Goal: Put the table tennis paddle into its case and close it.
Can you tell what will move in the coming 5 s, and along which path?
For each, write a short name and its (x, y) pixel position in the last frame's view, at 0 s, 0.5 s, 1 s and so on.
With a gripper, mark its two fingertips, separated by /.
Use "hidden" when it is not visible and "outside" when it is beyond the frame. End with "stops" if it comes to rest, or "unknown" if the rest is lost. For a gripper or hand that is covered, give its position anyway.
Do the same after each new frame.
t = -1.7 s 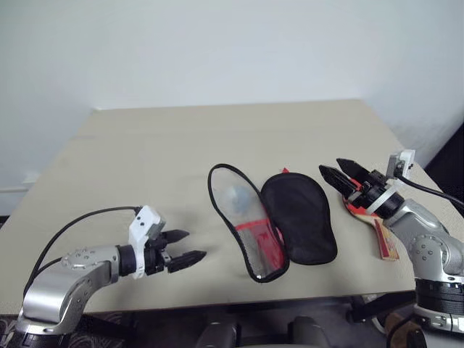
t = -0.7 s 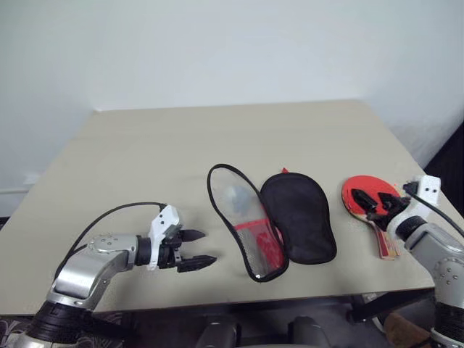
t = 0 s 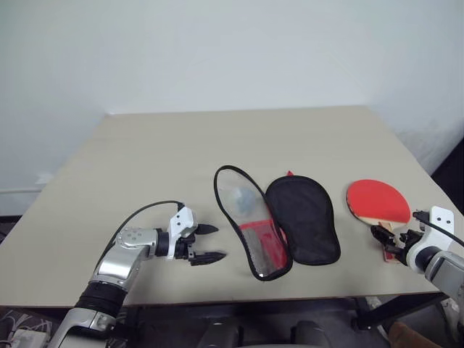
red table tennis paddle: (379, 211) (381, 201) (382, 190) (361, 174) (321, 191) (301, 198) (294, 199) (297, 204) (295, 206) stops
red and black paddle case: (278, 222) (276, 221) (275, 220) (272, 220) (269, 221) (268, 221) (268, 222) (269, 221) (269, 221) (276, 219) (287, 216)
blue plush zipper charm: (242, 200) (240, 200) (238, 199) (235, 200) (233, 200) (232, 200) (232, 200) (232, 200) (232, 200) (234, 200) (236, 199)
left gripper: (226, 255)/(219, 230) (235, 251)/(226, 224) (243, 246)/(233, 218) (243, 245)/(233, 217) (239, 248)/(230, 220) (236, 249)/(228, 221) (236, 249)/(228, 222) (240, 245)/(231, 218) (241, 245)/(232, 217) (253, 238)/(244, 212) (268, 230)/(259, 206)
right gripper: (370, 227)/(400, 235) (373, 220)/(396, 225) (376, 213)/(391, 216) (357, 200)/(369, 200) (325, 215)/(335, 212) (308, 222)/(318, 217) (302, 223)/(312, 218) (304, 227)/(315, 221) (300, 230)/(314, 222) (320, 210)/(340, 203) (346, 184)/(373, 180)

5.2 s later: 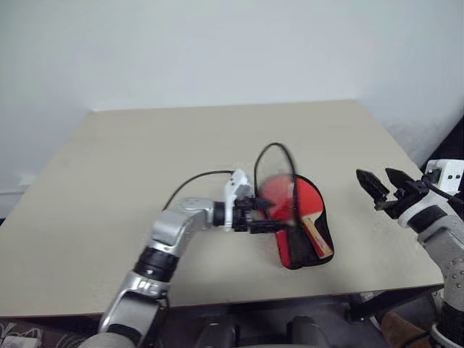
red table tennis paddle: (297, 208) (297, 208) (298, 209) (299, 208) (299, 210) (299, 220) (303, 230) (307, 241) stops
red and black paddle case: (293, 212) (295, 217) (298, 219) (299, 217) (300, 219) (300, 229) (304, 242) (307, 255) (302, 257) stops
blue plush zipper charm: (238, 199) (238, 199) (241, 200) (244, 202) (244, 204) (241, 207) (243, 213) (244, 219) stops
left gripper: (287, 225)/(276, 204) (277, 237)/(262, 224) (291, 239)/(276, 233) (303, 239)/(289, 235) (299, 245)/(292, 242) (295, 256)/(289, 254) (298, 270)/(292, 268) (302, 285)/(295, 283) (293, 284)/(288, 284) (295, 283)/(289, 283) (296, 280)/(287, 283)
right gripper: (357, 170)/(386, 168) (336, 179)/(363, 177) (327, 180)/(354, 178) (331, 179)/(359, 178) (336, 181)/(364, 182) (335, 184)/(363, 185) (333, 188)/(360, 189) (332, 192)/(358, 192) (330, 192)/(356, 192) (329, 191)/(355, 192) (328, 188)/(355, 188)

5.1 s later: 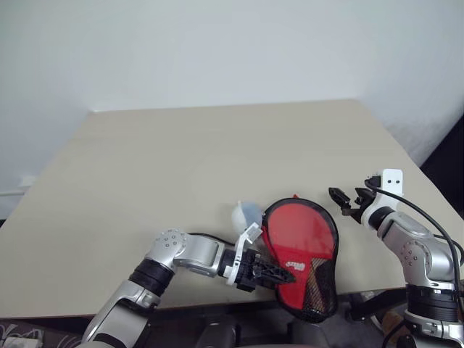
blue plush zipper charm: (247, 217) (247, 217) (247, 216) (247, 215) (246, 206) (244, 205) (244, 207) (245, 213) (246, 215) (254, 196) (270, 186)
left gripper: (296, 279)/(287, 283) (297, 268)/(283, 272) (293, 251)/(278, 239) (297, 262)/(283, 233) (278, 230)/(265, 204) (266, 197)/(251, 176) (251, 184)/(235, 167) (249, 209)/(237, 193) (251, 210)/(244, 203) (258, 189)/(252, 186) (273, 178)/(267, 175)
right gripper: (328, 188)/(355, 188) (329, 184)/(356, 184) (330, 173)/(357, 171) (330, 172)/(357, 169) (325, 170)/(352, 166) (300, 201)/(322, 191) (280, 229)/(299, 213) (277, 237)/(295, 220) (278, 238)/(296, 219) (281, 239)/(299, 219) (282, 239)/(300, 219)

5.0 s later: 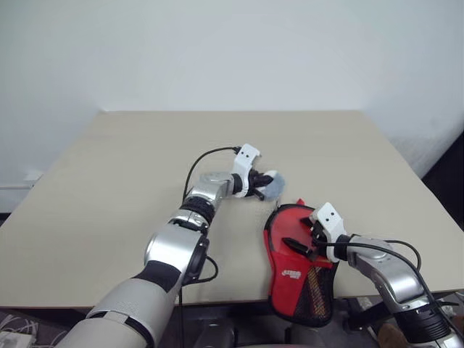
blue plush zipper charm: (270, 186) (286, 186) (302, 187) (305, 190) (295, 181) (293, 179) (290, 178) (290, 178) (289, 179) (289, 182) (319, 183)
left gripper: (273, 178)/(267, 175) (291, 180)/(284, 175) (309, 182)/(301, 175) (321, 193)/(302, 174) (319, 171)/(302, 154) (316, 201)/(301, 181) (307, 241)/(294, 220) (303, 243)/(292, 217) (302, 239)/(289, 213) stops
right gripper: (282, 239)/(300, 219) (283, 239)/(301, 219) (284, 239)/(302, 220) (284, 240)/(303, 219) (282, 238)/(300, 218) (313, 198)/(335, 187) (323, 162)/(347, 158) (296, 162)/(317, 158) (273, 175)/(279, 173) (284, 178)/(289, 175) (317, 181)/(322, 177)

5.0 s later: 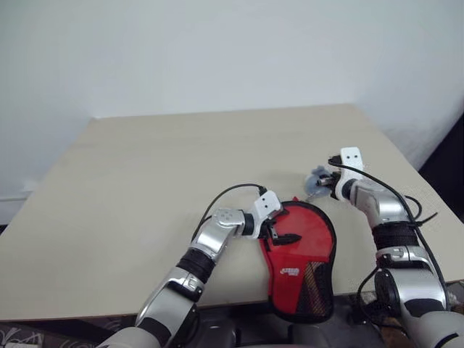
red table tennis paddle: (300, 242) (306, 245) (308, 247) (308, 249) (308, 252) (306, 253) (303, 253) (302, 252) (300, 252) stops
red and black paddle case: (299, 259) (304, 262) (306, 264) (306, 267) (305, 269) (303, 270) (301, 269) (299, 269) (297, 269) stops
blue plush zipper charm: (319, 183) (358, 209) (369, 245) (368, 257) (367, 258) (365, 261) (360, 267) (355, 275) (341, 288) (336, 291) (331, 278)
left gripper: (302, 237)/(289, 212) (305, 241)/(293, 214) (306, 243)/(295, 217) (307, 246)/(297, 219) (309, 250)/(300, 222) (316, 260)/(310, 229) (321, 272)/(321, 237) (321, 276)/(323, 240) (318, 274)/(320, 240) (315, 273)/(318, 239) (313, 265)/(312, 232)
right gripper: (317, 181)/(322, 177) (360, 207)/(362, 202) (369, 240)/(376, 237) (368, 253)/(375, 250) (367, 254)/(374, 252) (365, 256)/(372, 255) (360, 262)/(368, 261) (354, 273)/(362, 273) (339, 289)/(347, 286) (333, 289)/(342, 286) (324, 269)/(336, 266)

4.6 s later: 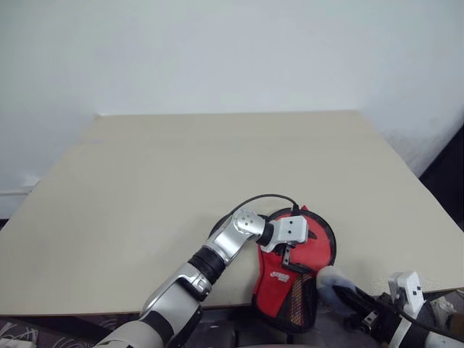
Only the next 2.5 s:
blue plush zipper charm: (336, 289) (330, 275) (325, 261) (315, 255) (312, 258) (307, 259)
left gripper: (315, 273)/(318, 239) (313, 262)/(311, 231) (310, 252)/(304, 223) (293, 223)/(281, 202) (273, 208)/(261, 190) (247, 201)/(236, 184)
right gripper: (332, 286)/(341, 283) (321, 265)/(335, 262) (311, 243)/(329, 241) (304, 226)/(327, 225) (322, 214)/(345, 215) (336, 201)/(360, 201)

